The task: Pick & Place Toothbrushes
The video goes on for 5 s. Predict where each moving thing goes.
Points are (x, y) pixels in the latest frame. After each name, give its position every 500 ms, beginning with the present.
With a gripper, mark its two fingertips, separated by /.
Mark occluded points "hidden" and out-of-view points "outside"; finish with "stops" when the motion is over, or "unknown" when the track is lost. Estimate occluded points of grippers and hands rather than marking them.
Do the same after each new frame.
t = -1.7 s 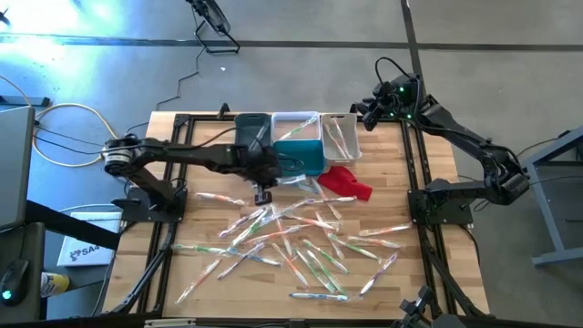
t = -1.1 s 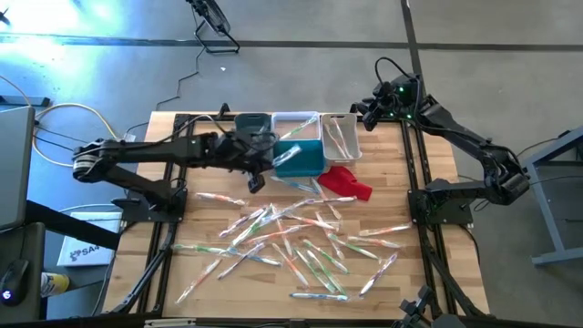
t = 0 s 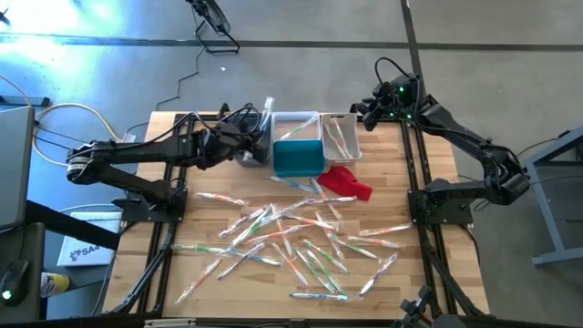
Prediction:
blue wrapped toothbrush: (262, 123) (254, 121) (247, 119) (248, 128) (251, 136) (252, 139) stops
robot's left gripper: (262, 129)/(262, 129) (257, 119)/(257, 119) (245, 121)/(246, 121) (250, 129)/(251, 129) (252, 136)/(253, 136) (251, 135)/(253, 136) (249, 135)/(254, 136) (262, 128)/(266, 130) (256, 114)/(260, 117) (257, 116)/(258, 116) (260, 110)/(261, 110)

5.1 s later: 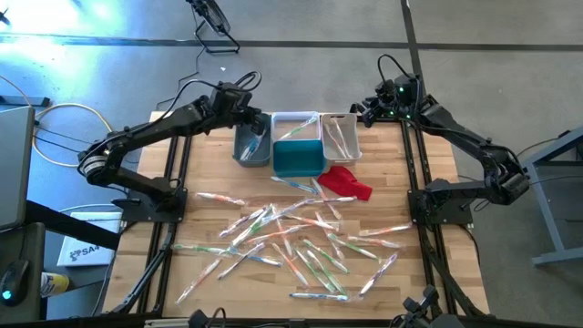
robot's left gripper: (260, 110)/(260, 110) (259, 111)/(260, 111) (257, 129)/(257, 129) (245, 160)/(245, 160) (241, 161)/(241, 162) (241, 162)/(241, 163) (242, 167)/(242, 168) (237, 168)/(237, 168) (224, 171)/(224, 171) (226, 176)/(226, 177) (227, 179)/(229, 186)

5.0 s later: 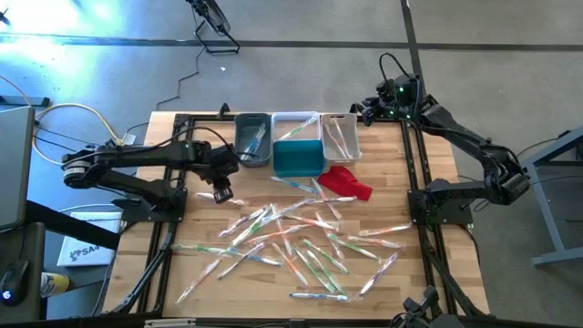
pink wrapped toothbrush: (221, 199) (221, 199) (221, 199) (222, 200) (223, 202) (223, 203) (223, 203) (224, 203) (232, 199) (262, 139) (271, 108)
robot's left gripper: (227, 179)/(229, 186) (228, 186)/(230, 192) (233, 195)/(234, 201) (237, 198)/(237, 205) (237, 200)/(238, 204) (237, 203)/(237, 204) (237, 203)/(237, 204) (239, 203)/(239, 204) (248, 194)/(248, 195) (276, 126)/(276, 127) (278, 78)/(279, 79)

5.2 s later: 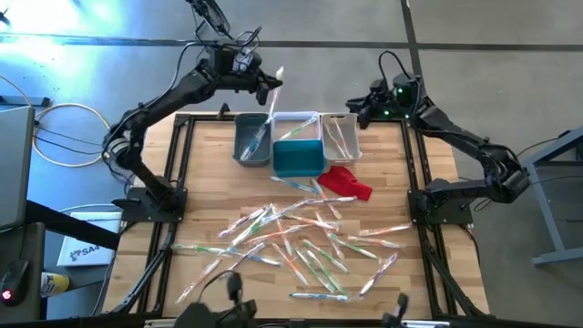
pink wrapped toothbrush: (275, 95) (292, 99) (295, 104) (299, 112) (302, 120) (300, 119) (300, 119) (300, 120) (300, 121) (304, 122) (320, 124)
robot's left gripper: (283, 84)/(284, 84) (299, 88)/(299, 89) (299, 90)/(300, 91) (306, 100)/(306, 101) (310, 107)/(310, 107) (309, 107)/(309, 107) (308, 107)/(308, 108) (307, 107)/(308, 108) (306, 103)/(308, 110) (307, 100)/(309, 108) (294, 97)/(297, 105)
robot's right gripper: (344, 105)/(345, 103) (313, 122)/(314, 119) (306, 110)/(310, 105) (300, 116)/(305, 105) (298, 121)/(303, 110) (298, 124)/(302, 116) (300, 119)/(301, 118) (300, 120)/(301, 118) (301, 119)/(301, 119) (303, 115)/(304, 115) (315, 111)/(316, 110)

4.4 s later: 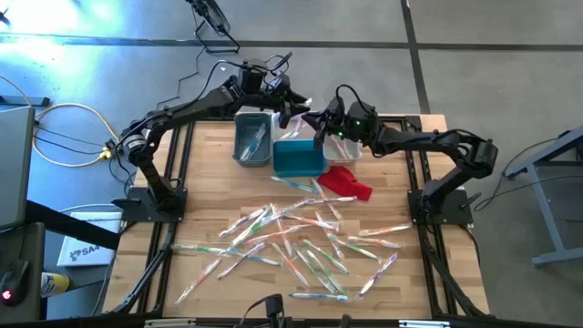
pink wrapped toothbrush: (301, 121) (317, 123) (333, 126) (342, 130) (343, 134) (341, 134) stops
robot's left gripper: (307, 100)/(309, 107) (302, 101)/(305, 108) (287, 94)/(290, 102) (292, 101)/(294, 109) (297, 93)/(299, 101) (296, 95)/(298, 102) (299, 96)/(301, 103) (299, 102)/(301, 108) (299, 98)/(302, 103) (282, 118)/(284, 122) (288, 137)/(289, 140)
robot's right gripper: (302, 116)/(303, 116) (310, 112)/(310, 111) (335, 119)/(335, 119) (344, 130)/(345, 130) (340, 133)/(341, 132) (341, 132)/(348, 130) (337, 132)/(343, 129) (334, 120)/(338, 117) (333, 122)/(336, 118) (333, 122)/(337, 118) (340, 112)/(344, 107)

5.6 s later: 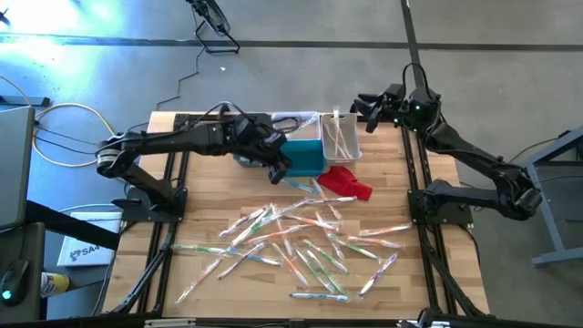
robot's left gripper: (292, 162)/(294, 166) (292, 185)/(294, 188) (290, 197)/(293, 200) (288, 205)/(292, 213) (286, 204)/(290, 212) (288, 207)/(292, 213) (287, 209)/(292, 215) (291, 211)/(295, 217) stops
robot's right gripper: (355, 100)/(358, 96) (355, 101)/(359, 96) (355, 102)/(359, 98) (355, 107)/(359, 102) (355, 110)/(359, 105) stops

